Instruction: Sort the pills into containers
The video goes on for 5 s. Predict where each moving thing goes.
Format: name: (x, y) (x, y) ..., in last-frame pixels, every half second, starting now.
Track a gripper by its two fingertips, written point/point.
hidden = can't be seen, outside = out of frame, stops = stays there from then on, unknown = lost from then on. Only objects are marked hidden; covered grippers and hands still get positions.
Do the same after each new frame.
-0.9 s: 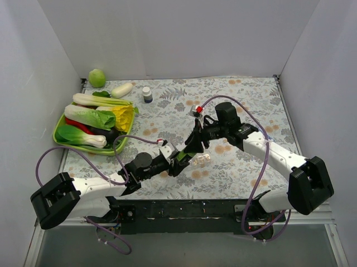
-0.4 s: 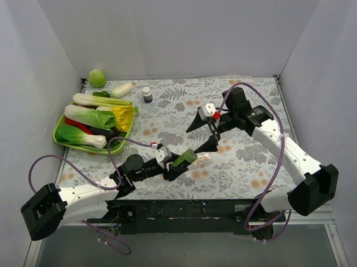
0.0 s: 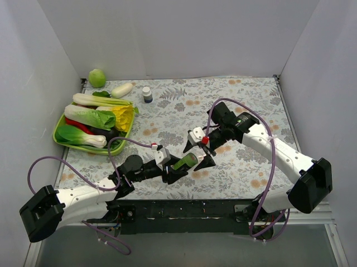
green pill bottle: (184, 163) (184, 163) (184, 163) (186, 157) (223, 129) (235, 123) (242, 120) hidden hidden (242, 120) (242, 120)
robot's left gripper: (184, 162)/(188, 172) (184, 161)/(188, 171) (184, 161)/(188, 171) (181, 156)/(189, 173) (173, 154)/(184, 172) (173, 156)/(183, 175) (175, 162)/(183, 181) (179, 160)/(184, 178) (184, 162)/(187, 170) stops
robot's right gripper: (193, 170)/(183, 152) (191, 167)/(186, 156) (190, 168)/(185, 156) (193, 159)/(189, 148) (225, 131)/(229, 123) (242, 119)/(248, 112) (241, 120)/(249, 110) (216, 142)/(217, 131) (204, 142)/(205, 139) (194, 148)/(195, 147) (197, 154)/(197, 153)

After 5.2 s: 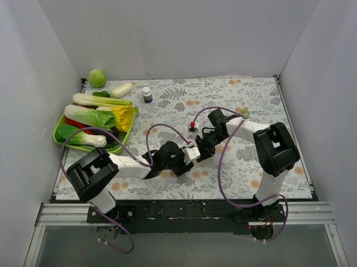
robot's left gripper: (187, 162)/(190, 169) (187, 163)/(191, 170) (188, 163)/(191, 170) (188, 162)/(192, 169) (188, 162)/(192, 169) (186, 155)/(195, 168) (180, 156)/(182, 157) (187, 159)/(188, 159) (191, 159)/(191, 160) (186, 170)/(187, 171) (177, 148)/(188, 153)
robot's right gripper: (197, 161)/(197, 161) (196, 156)/(196, 155) (199, 162)/(199, 162) (199, 163)/(199, 163) (199, 157)/(199, 157) (199, 159)/(199, 159) (199, 153)/(199, 152) (200, 159)/(200, 159) (200, 159)/(200, 158) (200, 159)/(200, 158) (200, 156)/(200, 155)

